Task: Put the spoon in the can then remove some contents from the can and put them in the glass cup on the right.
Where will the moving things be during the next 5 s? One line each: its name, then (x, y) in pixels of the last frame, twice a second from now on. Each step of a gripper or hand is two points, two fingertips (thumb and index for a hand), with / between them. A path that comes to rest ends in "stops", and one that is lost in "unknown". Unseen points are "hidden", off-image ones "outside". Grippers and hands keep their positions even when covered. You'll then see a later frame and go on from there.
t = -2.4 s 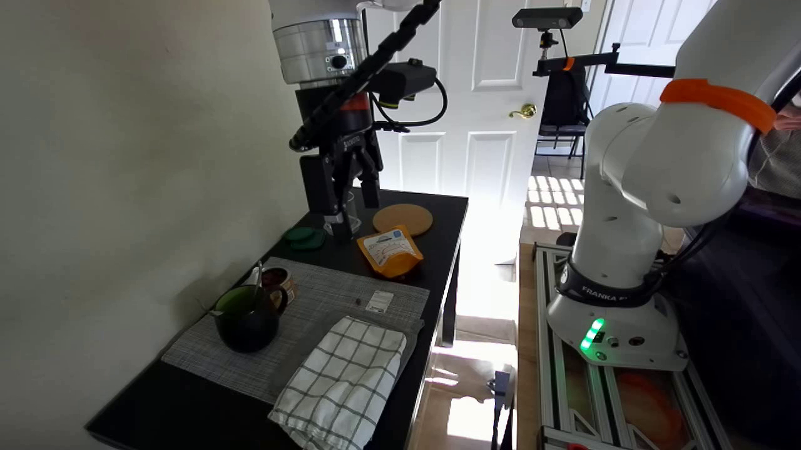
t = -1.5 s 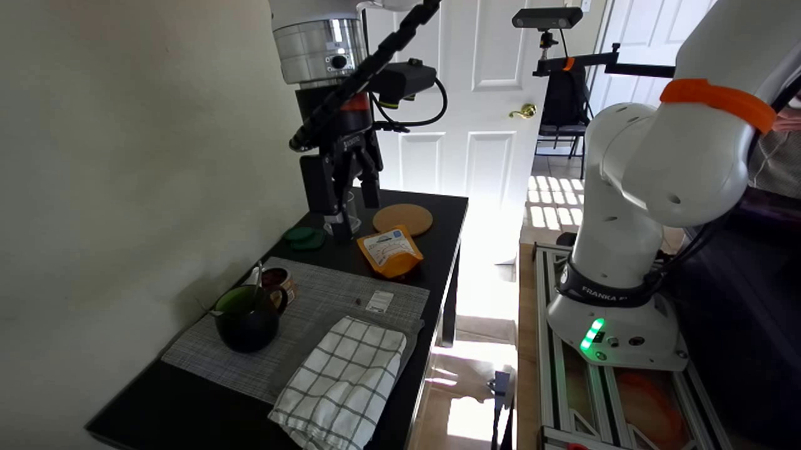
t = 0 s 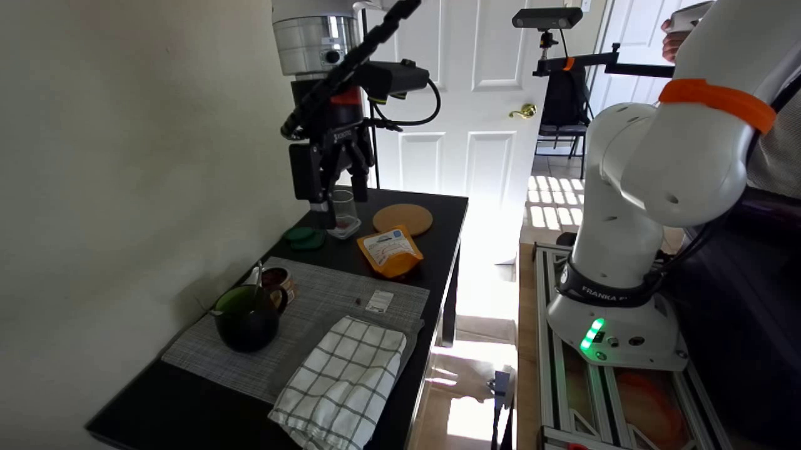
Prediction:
human hand: (668, 22)/(663, 40) outside outside outside outside (729, 41)/(718, 50) (733, 39)/(717, 55) (743, 30)/(723, 47) (751, 23)/(727, 40) stops
gripper: (361, 202)/(332, 227) (338, 187)/(310, 199) (328, 189)/(296, 199) (302, 209)/(262, 214) (287, 249)/(246, 254) (281, 253)/(239, 258) (273, 265)/(230, 272) (272, 265)/(229, 274) (275, 274)/(241, 284) (270, 271)/(239, 279) (262, 275)/(248, 279)

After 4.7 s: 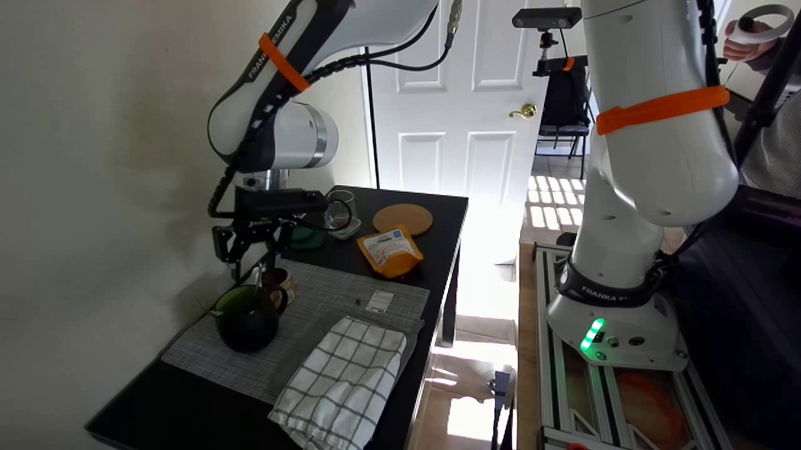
metal spoon: (257, 299) (257, 298) (258, 294) (261, 239) (292, 213) (291, 217) (287, 223) (288, 227) (290, 235) (285, 244) (282, 242)
human hand: (751, 25)/(726, 42) (752, 24)/(726, 41) outside outside outside outside outside outside (752, 64)/(735, 75) (761, 47)/(735, 65) (774, 41)/(753, 64)
gripper: (270, 270)/(238, 279) (258, 276)/(252, 278) (261, 271)/(257, 272) (267, 201)/(263, 202) (304, 169)/(301, 169) (303, 183)/(300, 183) (299, 191)/(296, 190) (300, 195)/(298, 194) (301, 208)/(299, 209) (293, 217)/(291, 218) (283, 213)/(281, 215)

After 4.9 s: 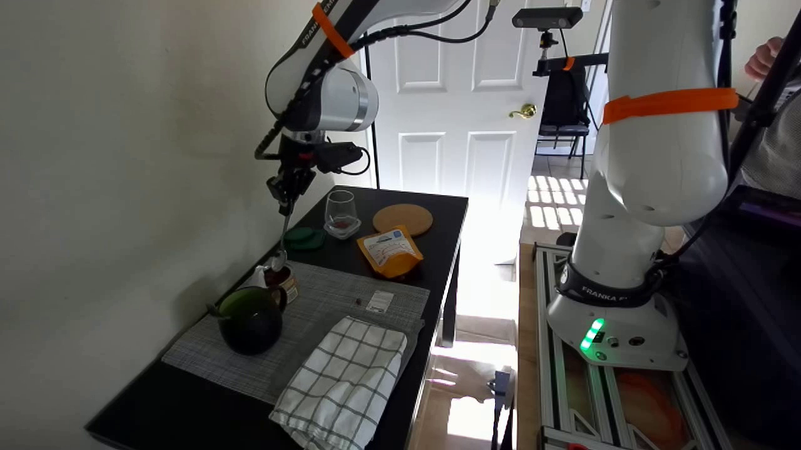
metal spoon: (283, 241) (280, 248) (279, 235) (278, 237) (282, 249) (281, 261) stops
human hand: (771, 42)/(748, 65) (793, 35)/(777, 55) (783, 35)/(762, 60) (778, 47)/(754, 74) (771, 56)/(752, 84) (761, 73)/(744, 93) (752, 83)/(733, 100) (744, 84)/(722, 104) (736, 85)/(711, 108) (734, 95)/(711, 116) (727, 104)/(708, 123)
gripper: (287, 213)/(284, 214) (282, 220)/(281, 221) (278, 206)/(277, 208) (276, 207)/(275, 209) (281, 219)/(279, 222) (278, 233)/(277, 235) (277, 252)/(275, 254) (290, 232)/(288, 232) (294, 233)/(291, 233) (283, 235)/(281, 236) (285, 249)/(282, 249)

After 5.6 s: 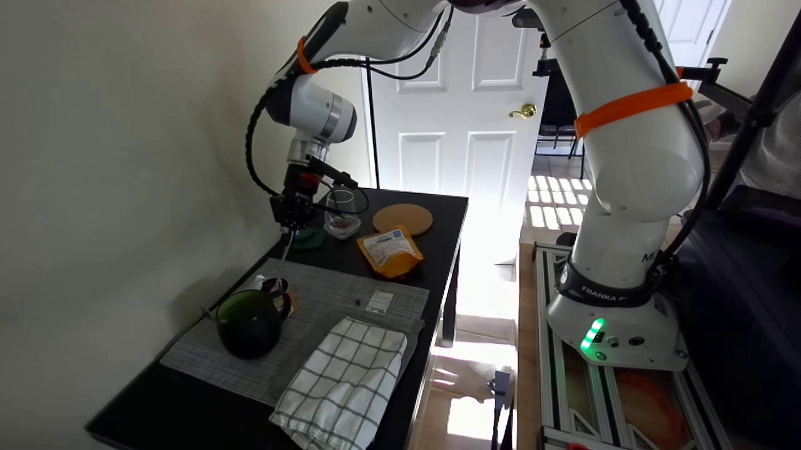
metal spoon: (283, 261) (278, 264) (274, 265) (276, 265) (276, 265) (275, 265) (276, 264) (275, 263) (272, 262) (268, 262) (262, 257)
scoop of reddish-brown beans: hidden hidden hidden hidden hidden hidden (269, 290) (267, 289) (265, 289) (260, 287) (253, 281)
human hand: (718, 115)/(703, 130) (713, 112)/(701, 127) (713, 110)/(698, 125) (705, 85)/(690, 96) (720, 48)/(701, 58) (714, 56)/(695, 63) (700, 63)/(686, 75) (698, 60)/(684, 70) (702, 52)/(687, 59) (707, 43)/(692, 49) (717, 26)/(702, 33)
gripper: (290, 246)/(287, 245) (284, 248)/(282, 247) (281, 249)/(279, 248) (283, 251)/(281, 250) (282, 250)/(281, 250) (281, 251)/(280, 250) (283, 247)/(282, 246) (286, 242)/(284, 241) (283, 241)/(281, 241) (279, 240)/(278, 239) (275, 235)/(274, 234)

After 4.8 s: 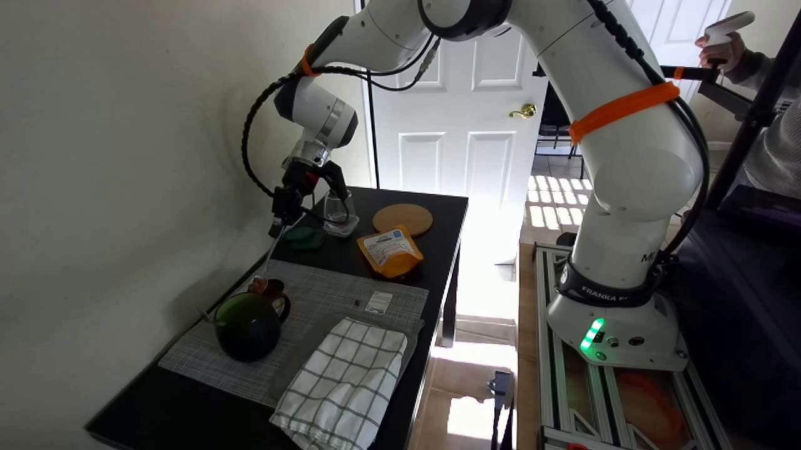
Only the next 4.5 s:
metal spoon: (265, 261) (257, 250) (258, 236) (280, 198) (302, 176) (309, 170) (332, 157) (349, 151) (346, 161) (344, 167)
scoop of reddish-brown beans: (258, 286) (246, 274) (245, 256) (266, 212) (288, 185) (296, 179) (319, 166) (335, 160) (333, 170) (332, 176)
human hand: (711, 37)/(696, 44) (726, 10)/(711, 18) outside outside (756, 3)/(745, 9) (740, 3)/(728, 10) (725, 5)/(713, 14) (713, 11)/(698, 24) (708, 17)/(693, 29) (706, 20)/(691, 31)
gripper: (277, 238)/(276, 237) (272, 227)/(271, 226) (277, 211)/(276, 209) (306, 175)/(304, 172) (324, 159)/(323, 157) (333, 154)/(331, 152) (362, 135)/(361, 133) (370, 140)/(369, 138) (366, 149)/(365, 147) (366, 156)/(364, 155)

